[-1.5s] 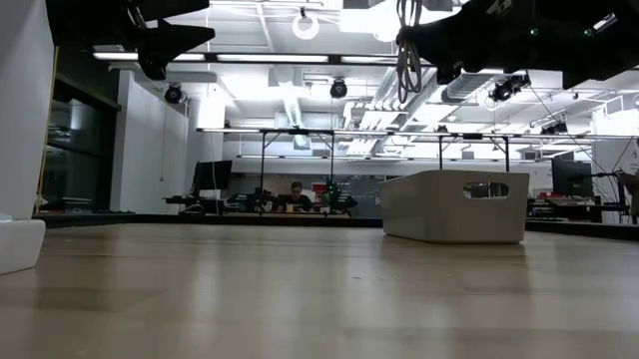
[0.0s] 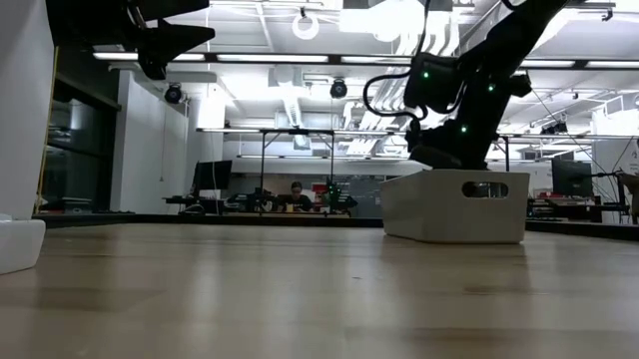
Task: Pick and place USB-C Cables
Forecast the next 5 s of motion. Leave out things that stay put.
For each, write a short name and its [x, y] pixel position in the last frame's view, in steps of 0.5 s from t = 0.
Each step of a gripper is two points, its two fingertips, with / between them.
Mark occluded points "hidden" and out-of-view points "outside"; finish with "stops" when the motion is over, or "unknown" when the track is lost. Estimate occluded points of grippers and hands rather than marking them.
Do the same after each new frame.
robot's left gripper: [217, 17]/outside [217, 17]/outside [217, 17]/outside [217, 17]/outside [216, 17]/outside [217, 25]/[214, 1] [218, 35]/[215, 13] [217, 37]/[215, 15] [195, 38]/[195, 38] [174, 63]/[174, 63] [171, 80]/[171, 80]
robot's right gripper: [434, 223]/[439, 223] [434, 225]/[443, 226] [427, 200]/[439, 201] [469, 134]/[469, 144] [453, 38]/[443, 63] [461, 54]/[452, 73] [485, 90]/[485, 90] [497, 103]/[497, 103] [495, 113]/[495, 113] stops

